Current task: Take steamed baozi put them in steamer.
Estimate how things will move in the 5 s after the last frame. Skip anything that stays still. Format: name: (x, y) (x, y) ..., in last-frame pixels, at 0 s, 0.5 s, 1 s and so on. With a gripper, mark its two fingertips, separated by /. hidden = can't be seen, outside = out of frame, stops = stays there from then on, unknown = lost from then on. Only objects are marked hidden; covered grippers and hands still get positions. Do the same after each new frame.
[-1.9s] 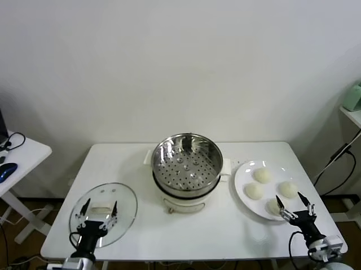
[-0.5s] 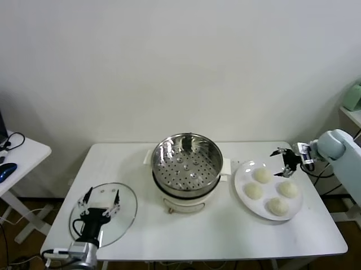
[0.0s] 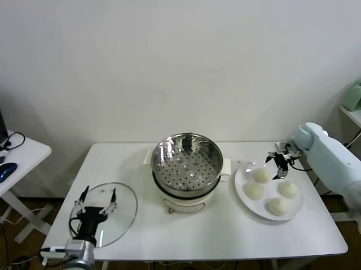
white baozi: (262, 175) (262, 175) (262, 175) (261, 174) (255, 152) (236, 135) (208, 136) (197, 148) (191, 155) stops
robot's right gripper: (264, 164)/(270, 181) (260, 167)/(267, 183) (258, 170)/(265, 184) (258, 167)/(264, 181) (251, 148)/(259, 162) (221, 126)/(235, 136) (187, 139)/(204, 144) (183, 152)/(200, 154) (181, 157)/(199, 160) (182, 149)/(202, 152) (213, 134)/(229, 149)

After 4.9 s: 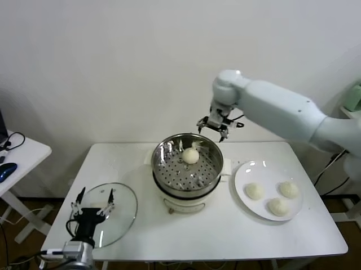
white baozi: (254, 191) (254, 191) (254, 191) (254, 190) (254, 190) (254, 190) (252, 173) (233, 143) (202, 139) (185, 152) (177, 164)
robot's left gripper: (83, 190)/(110, 190) (77, 190)/(105, 189) (76, 192)/(104, 190) (77, 193)/(104, 192) (78, 194)/(104, 193) (78, 195)/(105, 193) (79, 194)/(106, 192) (85, 193)/(111, 192) (92, 192)/(118, 192) (98, 191)/(124, 191) (98, 193)/(124, 192)
robot's right gripper: (205, 134)/(223, 147) (246, 150)/(256, 169) (254, 176)/(262, 194) (251, 182)/(257, 201) (251, 184)/(256, 202) (251, 185)/(255, 200) (251, 169)/(254, 184) (230, 128)/(231, 142) (195, 134)/(197, 148) (177, 155)/(180, 169) (173, 163)/(176, 178)

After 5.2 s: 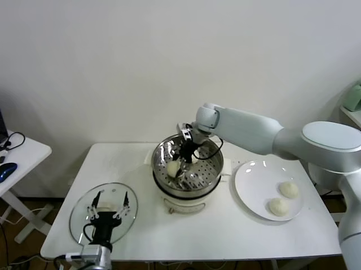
white baozi: (278, 206) (278, 206) (278, 206) (278, 206) (278, 206) (278, 206) (278, 206) (278, 206) (275, 196) (255, 168) (228, 144)
robot's right gripper: (172, 164)/(175, 178) (171, 163)/(176, 181) (179, 156)/(184, 174) (215, 144)/(223, 163) (262, 166)/(271, 186) (275, 191)/(285, 211) (272, 198)/(282, 217) (271, 200)/(280, 218) (268, 194)/(277, 211) (251, 155)/(265, 169) (213, 145)/(232, 150)

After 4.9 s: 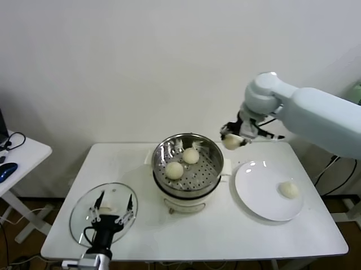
white baozi: (232, 140) (210, 157) (193, 173) (194, 180) stops
robot's left gripper: (102, 194)/(128, 196) (106, 195)/(132, 198) (107, 197)/(133, 200) (108, 198)/(134, 200) (108, 198)/(134, 200) (108, 198)/(134, 201) (107, 196)/(133, 199) (105, 193)/(131, 196) (104, 192)/(130, 195) (103, 194)/(128, 196) (103, 196)/(128, 199)
robot's right gripper: (220, 142)/(239, 149) (191, 162)/(211, 162) (183, 179)/(202, 176) (183, 187)/(202, 183) (182, 190)/(201, 186) (182, 186)/(204, 182) (190, 159)/(212, 162) (240, 149)/(255, 167) (279, 165)/(289, 184) (291, 179)/(300, 198) (290, 180)/(298, 199)

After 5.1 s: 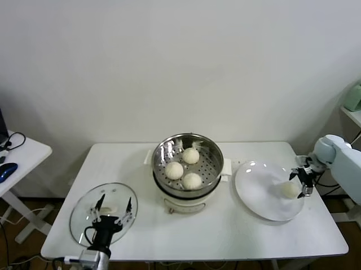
white baozi: (290, 190) (288, 188) (287, 186) (279, 173) (250, 146) (218, 144) (206, 156) (204, 162) (204, 164) stops
robot's left gripper: (103, 196)/(128, 199) (104, 197)/(129, 200) (104, 198)/(129, 200) (103, 197)/(129, 200) (109, 196)/(134, 199) (110, 193)/(135, 195) (108, 192)/(134, 194) (110, 191)/(135, 194) (110, 191)/(136, 194) (111, 192)/(136, 195) (108, 190)/(134, 192)
robot's right gripper: (289, 181)/(297, 199) (284, 181)/(290, 199) (283, 180)/(288, 196) (277, 170)/(281, 186) (249, 140)/(252, 155) (215, 137)/(218, 152) (199, 152)/(202, 167) (201, 158)/(204, 173) (202, 161)/(205, 176) (200, 153)/(204, 171) (199, 137)/(200, 156)

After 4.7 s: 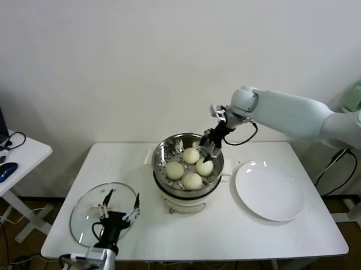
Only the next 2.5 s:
robot's left gripper: (111, 192)/(136, 195) (107, 188)/(133, 191) (105, 184)/(131, 187) (102, 184)/(128, 187) (100, 184)/(125, 186) (93, 184)/(119, 185)
robot's right gripper: (199, 148)/(203, 165) (201, 130)/(200, 149) (214, 120)/(206, 139) (233, 125)/(218, 140) (253, 148)/(233, 156) (263, 172)/(241, 177)

